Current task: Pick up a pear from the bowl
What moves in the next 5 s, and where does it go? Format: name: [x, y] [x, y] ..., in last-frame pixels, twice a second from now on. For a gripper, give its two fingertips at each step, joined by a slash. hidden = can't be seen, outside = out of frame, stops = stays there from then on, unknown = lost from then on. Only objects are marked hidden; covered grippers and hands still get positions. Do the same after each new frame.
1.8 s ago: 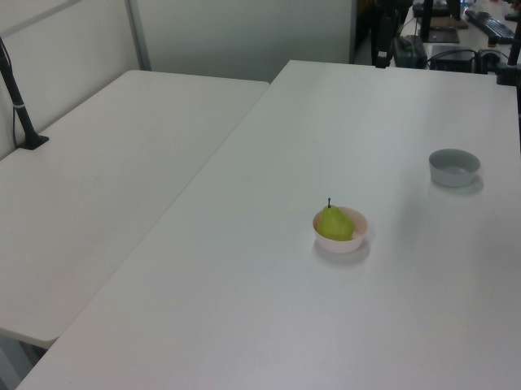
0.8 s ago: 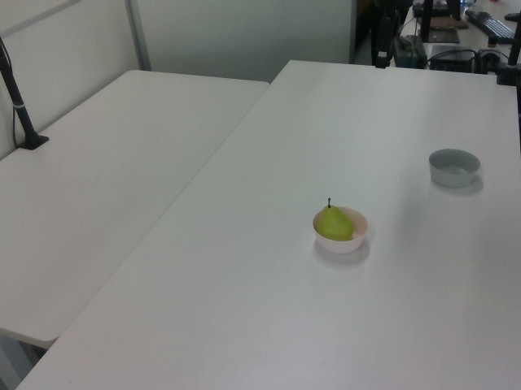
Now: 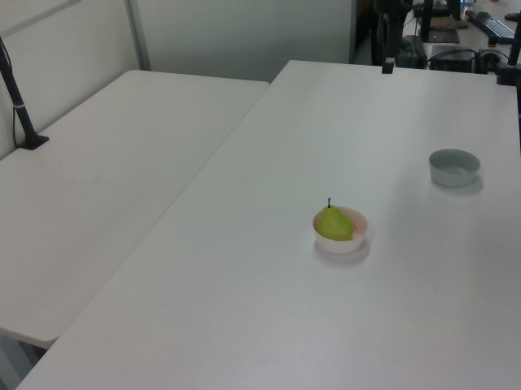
green pear: [335, 224] [335, 224] [335, 224] [335, 224] [335, 224] [335, 224] [333, 221] [334, 206] [342, 168] [356, 120] [369, 75]
gripper: [382, 61]/[386, 75] [376, 89]/[378, 104] [358, 136]/[353, 154] [346, 176]/[343, 196] [341, 202]/[339, 223] [339, 214]/[338, 232] [338, 216]/[337, 231] [336, 201]/[335, 216] [348, 159]/[346, 174] [367, 104]/[365, 116] [375, 69]/[374, 80]

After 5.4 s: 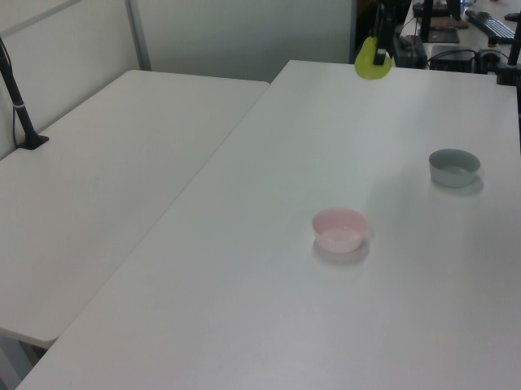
green pear: [373, 59] [346, 84] [336, 115] [333, 133] stops
gripper: [377, 56]/[379, 65] [354, 79]/[351, 88] [342, 109]/[338, 119] [340, 131]/[336, 141] [341, 129]/[337, 140] [344, 119]/[338, 134] [361, 85]/[352, 97] [395, 52]/[382, 61] [404, 44]/[391, 53] [390, 46]/[382, 58] [388, 48]/[381, 61]

